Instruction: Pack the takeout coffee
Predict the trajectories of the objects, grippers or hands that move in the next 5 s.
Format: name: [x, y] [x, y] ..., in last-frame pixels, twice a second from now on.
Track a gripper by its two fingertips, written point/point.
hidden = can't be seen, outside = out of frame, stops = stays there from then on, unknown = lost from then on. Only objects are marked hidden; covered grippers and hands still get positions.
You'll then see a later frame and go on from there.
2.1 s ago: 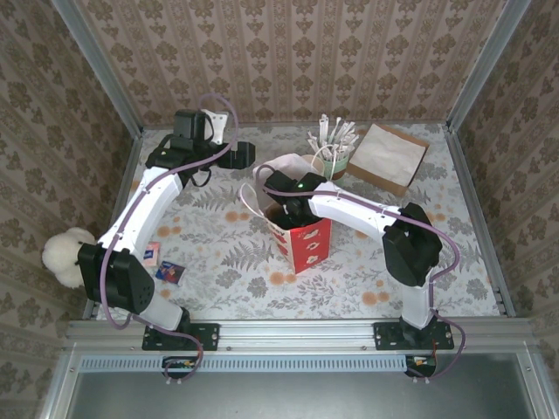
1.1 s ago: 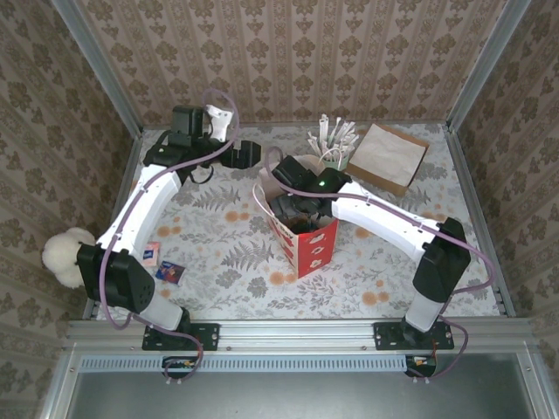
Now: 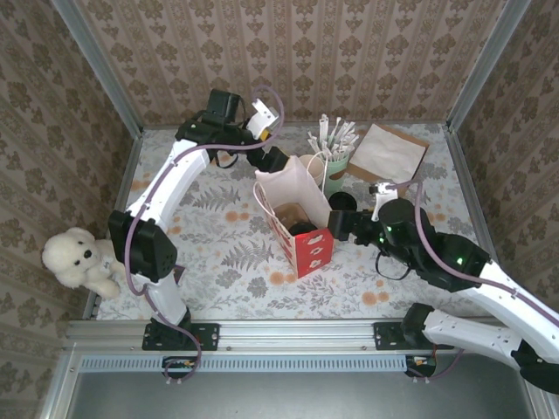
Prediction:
red patterned paper bag: [295, 217] [295, 219] [289, 215] [283, 210] [287, 205] [296, 198] stops
coffee cup with black lid: [302, 232] hidden hidden [296, 220] [300, 215] hidden [307, 203] stops
brown cardboard cup carrier: [294, 222] [296, 222] [291, 219] [286, 217] [287, 213] hidden hidden hidden hidden hidden hidden
white wrapped straw: [338, 145] [338, 145] [338, 145] [338, 145] [338, 145] [338, 145] [338, 145] [338, 145] [340, 141] [332, 144] [321, 149]
robot's left gripper: [272, 140]/[288, 160] [286, 155]/[292, 166] [276, 160]/[277, 161] [254, 165]/[254, 165] [248, 164]/[248, 164] [245, 177]/[257, 168] [236, 175]/[267, 163] [225, 172]/[256, 160] [227, 162]/[255, 153] [232, 146]/[259, 148] [227, 145]/[255, 149]
robot's right gripper: [331, 213]/[362, 212] [327, 219]/[351, 226] [319, 199]/[353, 203] [337, 151]/[369, 158] [337, 135]/[357, 136] [339, 137]/[350, 138] [337, 139]/[345, 139] [341, 139]/[342, 139] [348, 127]/[349, 126] [369, 104]/[370, 104] [358, 132]/[358, 131]

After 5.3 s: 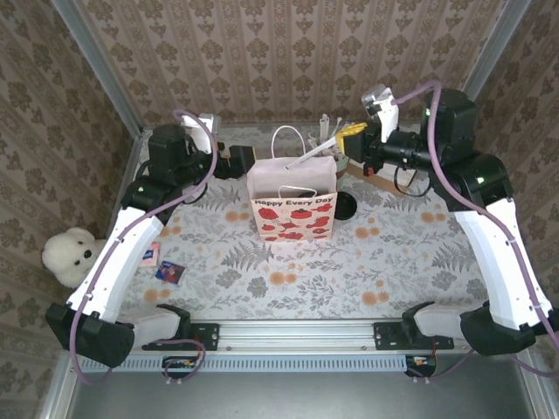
white wrapped straw: [314, 152] hidden hidden hidden [307, 189] stops
white paper napkin: [388, 155] [388, 155] [388, 155] [388, 155] [388, 155] [388, 155] [388, 155] [388, 155] [390, 146] [394, 139] [352, 92]
robot's left gripper: [224, 146]/[252, 150] [214, 149]/[244, 151] [189, 168]/[219, 159] [195, 171]/[224, 162] [200, 168]/[227, 159] [202, 167]/[229, 159] [202, 167]/[229, 159] [202, 167]/[229, 159] [202, 166]/[229, 158] [205, 162]/[232, 157] [240, 127]/[268, 143]
robot's right gripper: [337, 137]/[338, 136] [308, 155]/[309, 155] [281, 167]/[281, 167] [284, 169]/[297, 150] [391, 148]/[422, 158] [383, 147]/[410, 154] [382, 159]/[402, 162] [389, 159]/[391, 159] [396, 149]/[396, 149] [400, 143]/[401, 143] [370, 103]/[371, 103]

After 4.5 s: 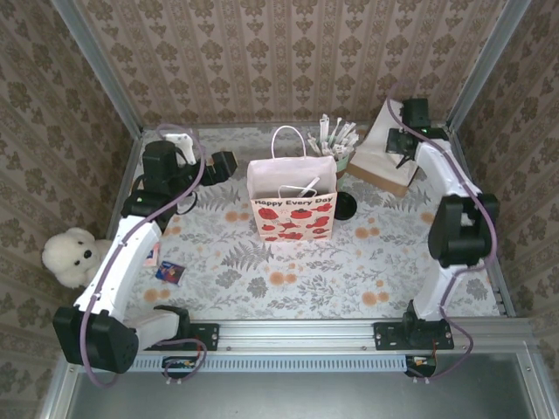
white paper napkin: [394, 139] [352, 92] [279, 124] [280, 149] [280, 174] [281, 177] [281, 181] [281, 183] [280, 185] stops
robot's left gripper: [206, 161]/[232, 157] [240, 127]/[268, 143] [206, 148]/[236, 145] [199, 158]/[227, 151] [214, 150]/[239, 151] [228, 163]/[249, 164] [241, 173]/[258, 173] [249, 175]/[259, 176] stops
robot's right gripper: [400, 143]/[401, 143] [370, 103]/[370, 103] [301, 128]/[301, 127] [294, 161]/[294, 160] [298, 177]/[297, 176] [296, 179]/[296, 178] [294, 182]/[294, 182] [300, 188]/[300, 187] [282, 197]/[282, 196] [287, 207]/[288, 205] [288, 208]/[289, 200]

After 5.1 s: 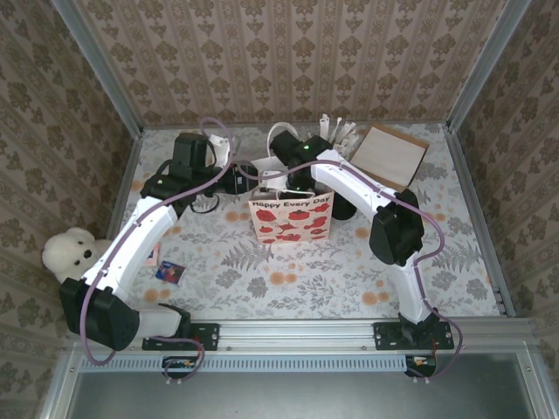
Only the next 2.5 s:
robot's left gripper: [249, 176]/[259, 177] [251, 170]/[261, 171] [230, 158]/[244, 159] [159, 170]/[192, 161] [139, 215]/[169, 202] [167, 202]/[196, 200]
robot's right gripper: [287, 208]/[290, 199] [285, 204]/[288, 186] [288, 187]/[294, 163] [334, 154]/[366, 125] [411, 194]/[443, 205] [385, 191]/[415, 195]

